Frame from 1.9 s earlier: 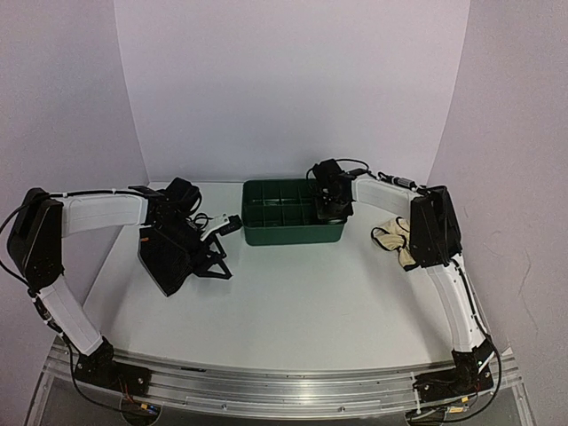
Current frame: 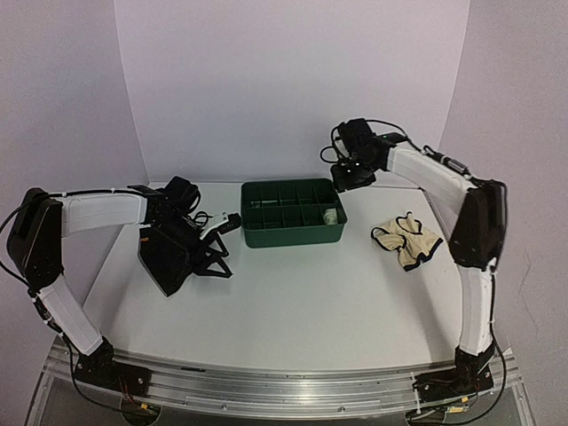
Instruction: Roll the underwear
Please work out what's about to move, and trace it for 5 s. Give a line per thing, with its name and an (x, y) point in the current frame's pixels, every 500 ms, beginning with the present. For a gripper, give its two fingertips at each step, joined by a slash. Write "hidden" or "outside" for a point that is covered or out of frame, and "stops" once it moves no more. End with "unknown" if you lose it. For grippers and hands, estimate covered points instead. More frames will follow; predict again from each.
cream underwear with navy trim: (406, 240) (406, 240) (406, 241) (375, 269) (328, 292) (284, 308) (285, 307) (295, 304) (303, 296) stops
robot's left gripper: (227, 255)/(230, 275) (227, 251)/(229, 271) (227, 249)/(229, 270) (227, 249)/(229, 270) (230, 253)/(225, 277) (239, 302)/(223, 327) (238, 312)/(221, 331) (248, 329)/(222, 349) (256, 282)/(245, 303) (266, 271)/(254, 293) (265, 272)/(258, 284)
robot's right gripper: (336, 186)/(351, 182) (395, 256)/(409, 254) (397, 261)/(401, 261) (358, 275)/(358, 275) (235, 311)/(244, 310) (303, 293)/(320, 294) (334, 330)/(346, 331) (349, 297)/(359, 297) (347, 270)/(359, 266) (289, 329)/(297, 315) (268, 350)/(271, 342)

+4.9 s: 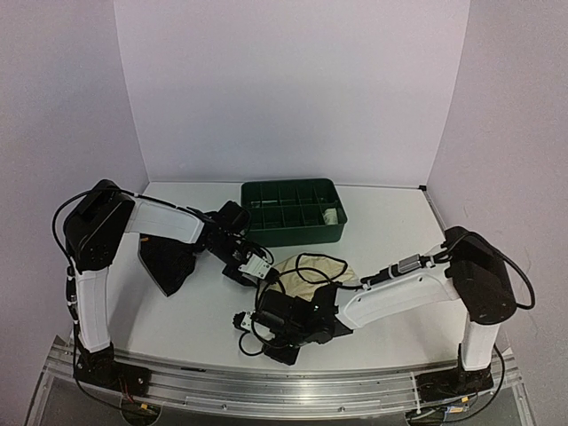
cream underwear with navy trim: (304, 296) (309, 297) (316, 307) (321, 317) (319, 313) (325, 305) (322, 306) (320, 306) (323, 303) (327, 300) (332, 297)
robot's left gripper: (267, 269)/(257, 287) (259, 281)/(258, 282) (249, 294)/(246, 297) (280, 301)/(264, 318) (282, 313)/(267, 327) (282, 311)/(270, 324) (303, 265)/(287, 288) (327, 299)/(315, 317) (322, 297)/(321, 298) (331, 274)/(331, 275) (337, 273)/(337, 274)
robot's right gripper: (268, 352)/(273, 339) (278, 345)/(278, 345) (320, 368)/(320, 368) (327, 368)/(327, 368) (334, 328)/(334, 328) (353, 294)/(353, 294) (343, 298)/(343, 298) (340, 300)/(340, 300) (346, 293)/(346, 293) (364, 279)/(364, 279) (371, 275)/(371, 275)

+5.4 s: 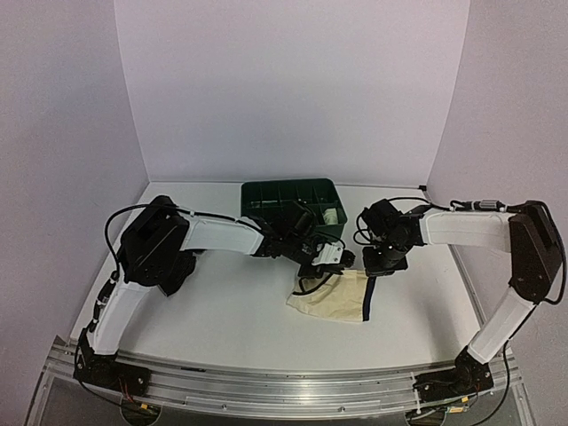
cream underwear with navy trim: (335, 295) (333, 289) (333, 286) (332, 286) (332, 287) (305, 318) (294, 331) (295, 331) (295, 331) (296, 328) (293, 322)
robot's left gripper: (339, 271)/(339, 272) (341, 267)/(341, 268) (337, 252)/(337, 266) (337, 240)/(337, 254) (282, 270)/(279, 284) (250, 296)/(247, 311) (243, 326)/(237, 348) (258, 330)/(253, 352) (257, 337)/(255, 346) (256, 339)/(256, 339) (247, 333)/(247, 334)
robot's right gripper: (374, 271)/(374, 271) (373, 269)/(373, 269) (370, 266)/(383, 265) (364, 255)/(369, 255) (333, 293)/(333, 293) (304, 327)/(304, 327) (282, 311)/(290, 308) (291, 306)/(296, 297) (293, 312)/(294, 305) (298, 305)/(298, 305) (305, 290)/(305, 290)

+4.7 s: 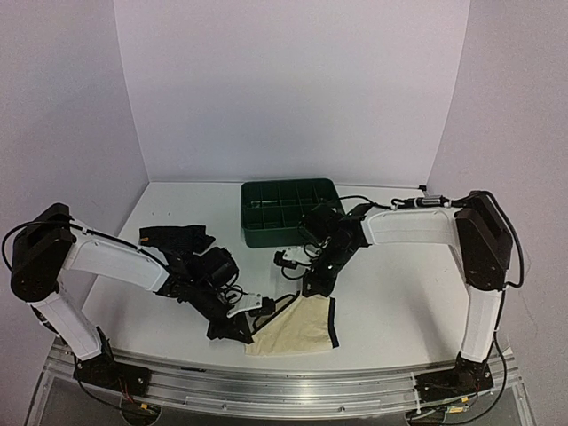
cream underwear with navy trim: (296, 327) (291, 320) (291, 316) (293, 312) (293, 312) (293, 313) (293, 316) (277, 314) (277, 322) stops
robot's left gripper: (251, 340)/(251, 341) (244, 327)/(244, 327) (244, 323)/(245, 324) (242, 316)/(246, 325) (244, 306)/(247, 323) (259, 315)/(251, 335) (254, 312)/(246, 329) (252, 250)/(248, 269) (266, 286)/(257, 304) (258, 323)/(253, 333) (251, 335)/(244, 345)
robot's right gripper: (304, 295)/(304, 295) (303, 291)/(303, 291) (303, 288)/(303, 288) (304, 286)/(309, 278) (315, 266)/(325, 255) (318, 281)/(329, 276) (329, 304)/(335, 303) (297, 347)/(305, 345) (299, 308)/(312, 307) (276, 281)/(278, 281) (280, 286)/(280, 286)

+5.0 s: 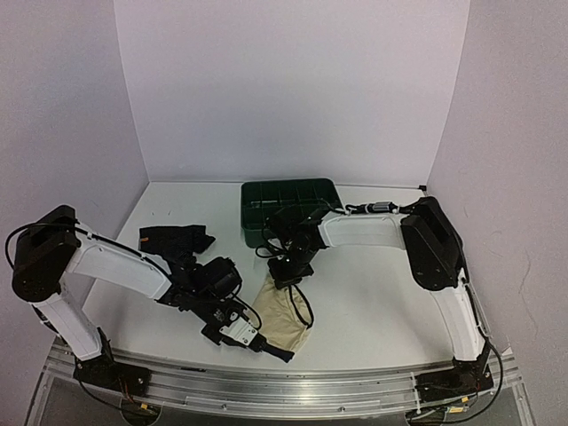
cream underwear with navy trim: (280, 320) (296, 316) (296, 316) (296, 316) (296, 316) (296, 316) (296, 317) (298, 319) (300, 319) stops
robot's left gripper: (251, 335)/(244, 345) (244, 303)/(233, 320) (266, 320)/(249, 343) (274, 330)/(261, 348) (272, 333)/(261, 349) (269, 328)/(256, 347) (265, 323)/(252, 349) (267, 320)/(257, 341) (265, 327)/(265, 328) (266, 331)/(265, 332) (269, 332)/(268, 333)
robot's right gripper: (280, 286)/(280, 286) (320, 291)/(322, 291) (310, 291)/(326, 289) (317, 336)/(320, 312) (306, 347)/(303, 332) (301, 338)/(301, 338) (284, 341)/(284, 341) (279, 334)/(279, 334) (281, 337)/(281, 337) (285, 309)/(292, 306) (295, 318)/(295, 318)

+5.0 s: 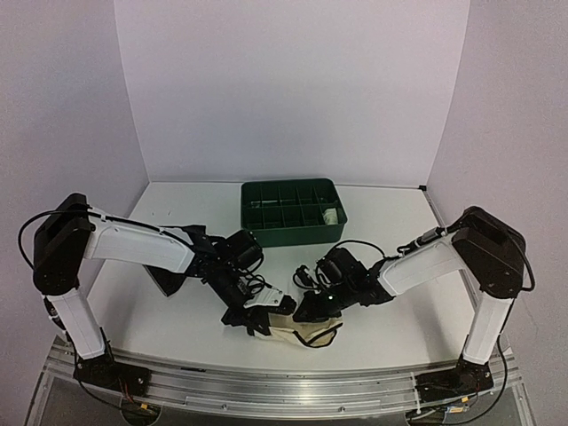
cream underwear with navy trim: (300, 324) (296, 324) (295, 324) (297, 322) (298, 314) (298, 313) (296, 313) (295, 312) (295, 310) (294, 308) (295, 305)
robot's left gripper: (269, 332)/(268, 333) (270, 324)/(269, 325) (272, 315)/(272, 316) (271, 317)/(271, 318) (272, 312)/(272, 312) (272, 311)/(272, 311) (273, 304)/(273, 304) (270, 301)/(270, 302) (269, 300)/(269, 301) (273, 297)/(273, 298) (276, 280)/(279, 287)
robot's right gripper: (295, 318)/(295, 318) (291, 318)/(291, 318) (292, 319)/(292, 319) (295, 316)/(295, 316) (297, 292)/(297, 292) (290, 297)/(290, 297) (287, 303)/(287, 303) (288, 302)/(288, 302) (300, 270)/(300, 270) (307, 305)/(307, 305) (316, 312)/(316, 312)

